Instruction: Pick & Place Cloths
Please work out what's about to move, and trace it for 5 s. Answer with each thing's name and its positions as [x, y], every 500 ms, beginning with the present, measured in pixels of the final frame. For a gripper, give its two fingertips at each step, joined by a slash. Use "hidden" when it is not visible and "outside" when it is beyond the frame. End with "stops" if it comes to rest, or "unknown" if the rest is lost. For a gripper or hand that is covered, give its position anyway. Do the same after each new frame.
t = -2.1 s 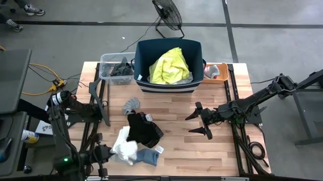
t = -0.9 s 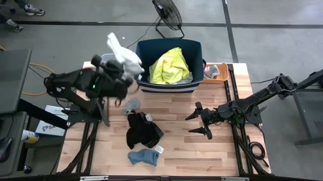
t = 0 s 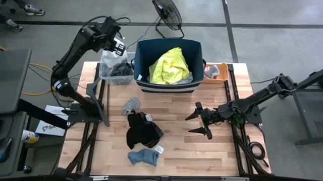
white cloth: [113, 54] [116, 59] [119, 62] [120, 66] [122, 69] stops
robot's left gripper: [110, 44]/[111, 44] [113, 48]/[114, 48] [114, 55]/[114, 55] [116, 59]/[117, 59] [120, 63]/[121, 63] [121, 69]/[122, 68] [119, 69]/[125, 67] [115, 62]/[125, 59] [112, 56]/[122, 55] [116, 55]/[125, 60] [119, 59]/[125, 66]

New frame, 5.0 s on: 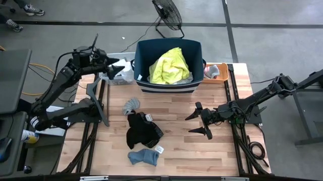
black cloth: [143, 130] [143, 130] [143, 130] [143, 130] [143, 130] [143, 130] [143, 130] [144, 129] [144, 129] [147, 133] [150, 130]
robot's left gripper: [119, 59]/[125, 66] [131, 74]/[134, 84] [133, 93]/[133, 105] [135, 111]/[135, 124] [135, 123]/[136, 136] [137, 122]/[141, 133] [140, 124]/[145, 135] [141, 123]/[146, 132] [142, 127]/[143, 129] [146, 131]/[146, 131] [149, 128]/[149, 129]

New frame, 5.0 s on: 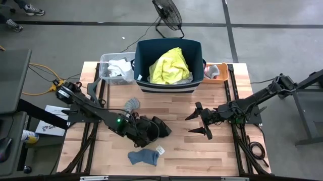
black cloth: [150, 130] [144, 115] [142, 98] [137, 80] [128, 61] [116, 54] [114, 58] [116, 63] [118, 64] [119, 65] [120, 66]
robot's left gripper: [149, 128]/[149, 129] [139, 113]/[139, 114] [134, 96]/[135, 97] [128, 77]/[128, 77] [115, 57]/[116, 58] [107, 48]/[108, 49] [106, 53]/[106, 54] [112, 56]/[112, 57] [118, 60]/[118, 60] [120, 66]/[120, 66] [119, 69]/[119, 69]

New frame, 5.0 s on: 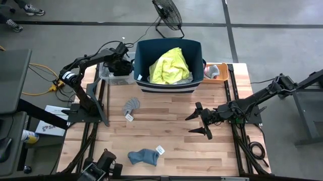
robot's left gripper: [119, 69]/[119, 69] [121, 70]/[121, 71] [118, 69]/[123, 70] [116, 62]/[123, 64] [117, 58]/[123, 60] [118, 62]/[118, 63] [123, 78]/[123, 78] [122, 95]/[122, 95] [126, 100]/[127, 103] [127, 101]/[130, 107] [128, 102]/[132, 108]

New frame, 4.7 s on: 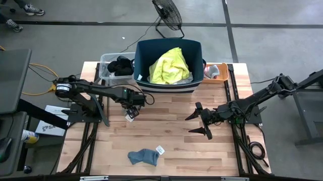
grey striped sock: [131, 106] [130, 107] [130, 109] [130, 111] [138, 116] [153, 122] [165, 125] [174, 124] [177, 122] [177, 120] [177, 118]
robot's left gripper: [128, 102]/[131, 108] [129, 102]/[133, 108] [127, 106]/[131, 112] [127, 110]/[129, 113] [131, 115]/[131, 115] [143, 122]/[143, 122] [161, 124]/[161, 124] [166, 121]/[166, 121] [174, 118]/[174, 118] [176, 116]/[176, 116] [177, 116]/[177, 116]
robot's right gripper: [188, 131]/[185, 120] [188, 131]/[185, 120] [188, 131]/[185, 120] [188, 131]/[185, 120] [188, 131]/[185, 120] [188, 131]/[185, 120] [188, 131]/[185, 120] [188, 131]/[185, 120] [185, 124]/[184, 113] [182, 122]/[182, 111] [177, 122]/[177, 111]

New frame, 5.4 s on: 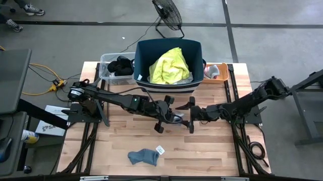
grey striped sock: [177, 118] [178, 118] [178, 118] [178, 118] [181, 114] [192, 103] [202, 93] [208, 80] [210, 71] stops
robot's left gripper: [177, 116]/[177, 116] [178, 116]/[178, 116] [178, 116]/[178, 116] [178, 115]/[178, 117] [169, 101]/[169, 111] [156, 96]/[157, 107] [153, 98]/[154, 109] stops
robot's right gripper: [175, 120]/[175, 110] [175, 122]/[175, 111] [175, 120]/[175, 114] [175, 120]/[175, 120] [178, 115]/[178, 115] [188, 102]/[188, 102] [202, 99]/[203, 99] [214, 87]/[214, 87] [218, 73]/[218, 73] [216, 71]/[216, 71] [213, 73]/[213, 73]

